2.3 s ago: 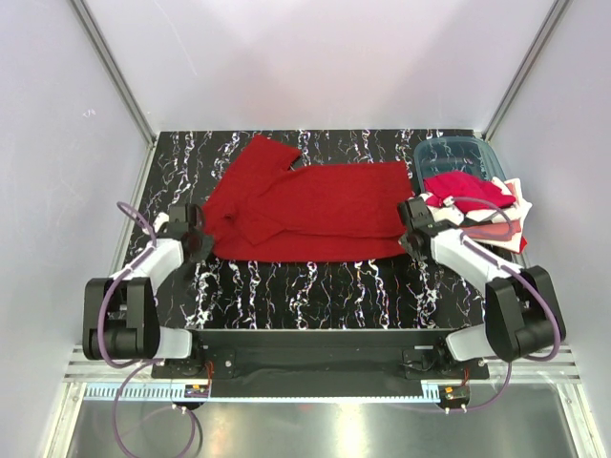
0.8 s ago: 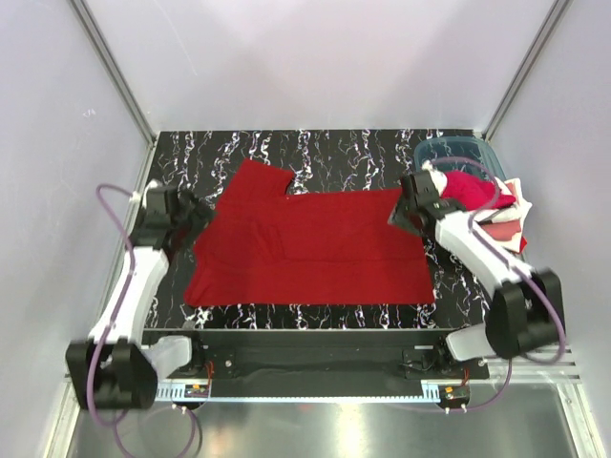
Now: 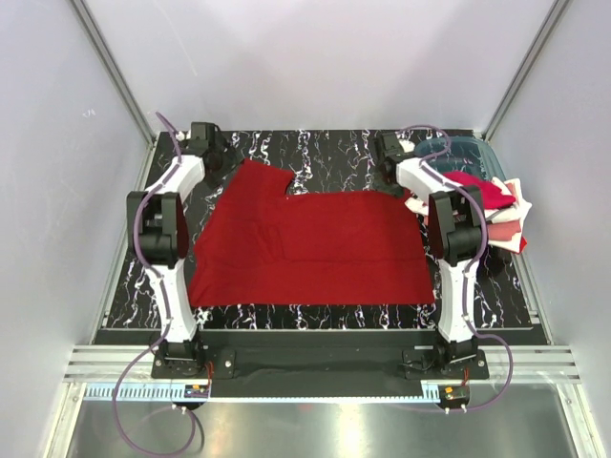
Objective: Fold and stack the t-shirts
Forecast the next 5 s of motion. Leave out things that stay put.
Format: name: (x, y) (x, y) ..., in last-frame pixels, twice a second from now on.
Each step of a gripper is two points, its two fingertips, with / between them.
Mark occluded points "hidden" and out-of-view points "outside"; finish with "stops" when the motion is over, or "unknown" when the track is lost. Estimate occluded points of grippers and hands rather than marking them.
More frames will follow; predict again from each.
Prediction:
robot's left gripper: (223, 180)/(241, 163) (225, 173)/(242, 160) (232, 179)/(241, 173) (221, 184)/(221, 184) (213, 178)/(213, 178) (207, 174)/(223, 161) (211, 173)/(226, 161) (226, 167)/(226, 167) (231, 155)/(231, 155) (229, 149)/(229, 149) (228, 164)/(228, 164)
robot's right gripper: (379, 191)/(394, 195) (392, 194)/(409, 201) (392, 194)/(408, 201) (393, 193)/(408, 200) (389, 180)/(405, 187) (388, 179)/(400, 185) (393, 180)/(393, 180) (393, 180)/(393, 180) (392, 179)/(392, 179) (400, 174)/(400, 174) (405, 193)/(405, 193)

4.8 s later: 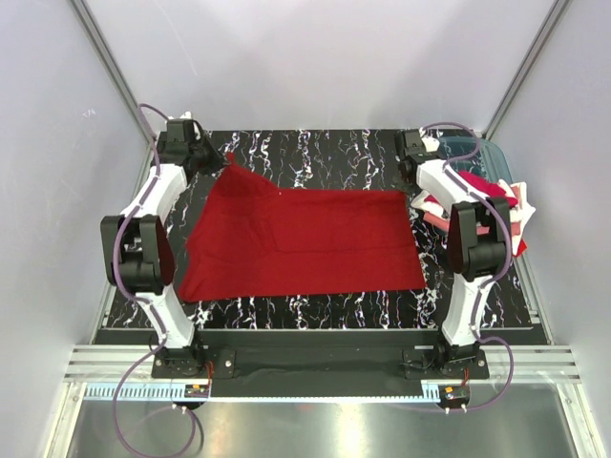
dark red t-shirt: (296, 239) (297, 243) (299, 249) (300, 252) (301, 254) stops
robot's left gripper: (228, 161)/(228, 161) (229, 173)/(229, 173) (209, 191)/(209, 191) (205, 207)/(205, 207) (199, 216)/(199, 216) (199, 236)/(201, 236) (190, 240)/(214, 232) (207, 234)/(227, 225) (216, 222)/(229, 215) (218, 228)/(231, 221) (204, 234)/(218, 228)
robot's right gripper: (404, 190)/(404, 190) (406, 198)/(406, 198) (409, 203)/(409, 203) (411, 203)/(411, 203) (412, 203)/(412, 203) (412, 224)/(412, 224) (400, 213)/(410, 219) (341, 217)/(351, 219) (329, 237)/(336, 237) (325, 248)/(329, 248) (318, 242)/(325, 242)

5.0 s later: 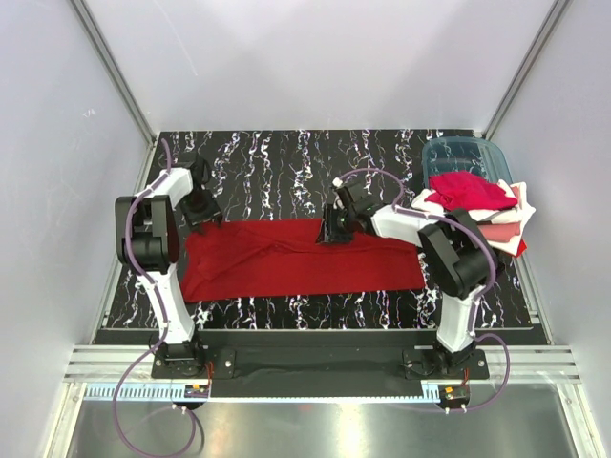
dark red t-shirt: (301, 258) (316, 251) (321, 249) stops
robot's left gripper: (203, 234)/(217, 228) (195, 230)/(214, 220) (216, 232)/(236, 214) (219, 241)/(236, 223) (220, 240)/(234, 223) (222, 242)/(238, 227) (218, 235)/(235, 221) (223, 235)/(239, 221) (228, 234)/(243, 222) (233, 243)/(249, 232) (231, 252)/(249, 243)
robot's right gripper: (318, 242)/(325, 243) (339, 228)/(345, 231) (338, 224)/(348, 227) (291, 221)/(298, 219) (270, 230)/(278, 226) (279, 234)/(282, 232) (270, 229)/(278, 224) (274, 232)/(276, 231) (272, 240)/(272, 240) (280, 246)/(280, 246) (289, 267)/(301, 263)

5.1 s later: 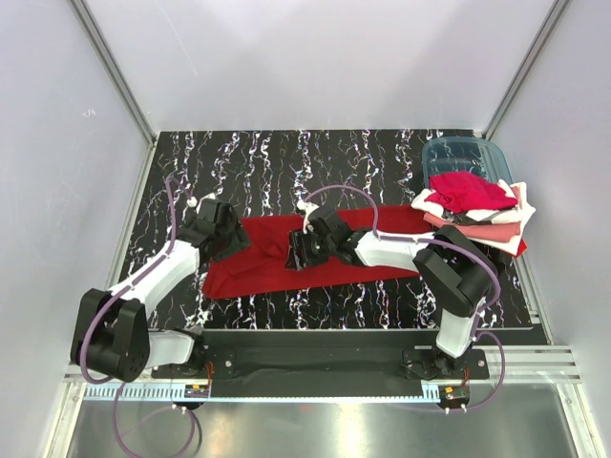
robot's left gripper: (230, 252)/(248, 242) (223, 256)/(239, 245) (225, 260)/(240, 248) (226, 259)/(241, 248) (226, 260)/(243, 250) (232, 256)/(248, 249) (231, 265)/(245, 257) (227, 281)/(239, 273) (237, 283)/(239, 282) (233, 276)/(233, 276) (216, 285)/(231, 275)
robot's right gripper: (287, 265)/(300, 261) (271, 241)/(285, 234) (275, 252)/(275, 252) (290, 264)/(290, 264) (298, 276)/(300, 275) (289, 267)/(297, 264) (291, 269)/(301, 266) (295, 270)/(302, 268) (299, 270)/(300, 270) (293, 275)/(293, 275) (294, 275)/(301, 274)

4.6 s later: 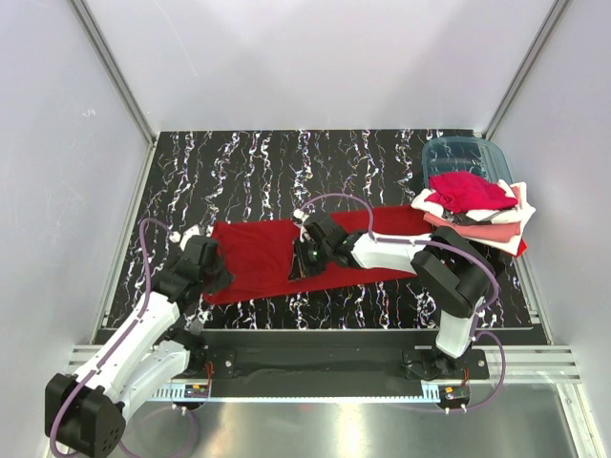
dark red t-shirt: (321, 252) (321, 253) (321, 254) (322, 247) (323, 235) (314, 219) (302, 207) (298, 205) (298, 205) (297, 206) (286, 216)
robot's left gripper: (230, 277)/(230, 277) (216, 286)/(233, 273) (227, 298)/(242, 282) (239, 277)/(251, 262) (225, 231)/(226, 229) (230, 152)/(236, 144) (211, 147)/(230, 125) (209, 187)/(227, 162) (201, 233)/(222, 212) (208, 253)/(228, 233) (201, 250)/(223, 231)
robot's right gripper: (291, 278)/(291, 278) (298, 266)/(306, 264) (312, 264)/(321, 263) (317, 257)/(327, 256) (321, 254)/(332, 253) (320, 253)/(335, 252) (316, 269)/(330, 264) (308, 279)/(315, 276) (307, 278)/(316, 273) (325, 267)/(325, 267) (262, 292)/(268, 287)

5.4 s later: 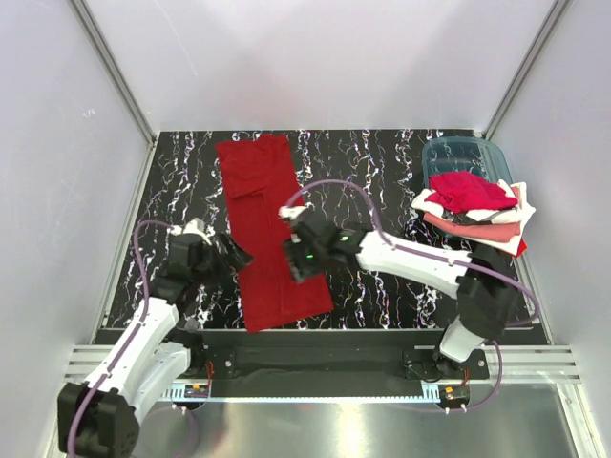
dark red t-shirt: (271, 231) (271, 231) (272, 231) (273, 231) (273, 229) (270, 220) (265, 202) stops
robot's left gripper: (228, 271)/(251, 257) (232, 297)/(255, 283) (234, 304)/(257, 291) (248, 312)/(266, 304) (260, 311)/(260, 311) (255, 278)/(255, 278) (234, 249)/(234, 249) (232, 219)/(246, 197) (233, 243)/(250, 222) (234, 255)/(253, 236) (233, 255)/(252, 238)
robot's right gripper: (293, 277)/(306, 270) (324, 291)/(335, 287) (328, 291)/(328, 291) (330, 289)/(330, 289) (330, 290)/(330, 290) (322, 260)/(322, 260) (304, 215)/(304, 215) (292, 184)/(308, 186) (312, 217)/(325, 219) (309, 230)/(319, 233) (322, 236)/(322, 236)

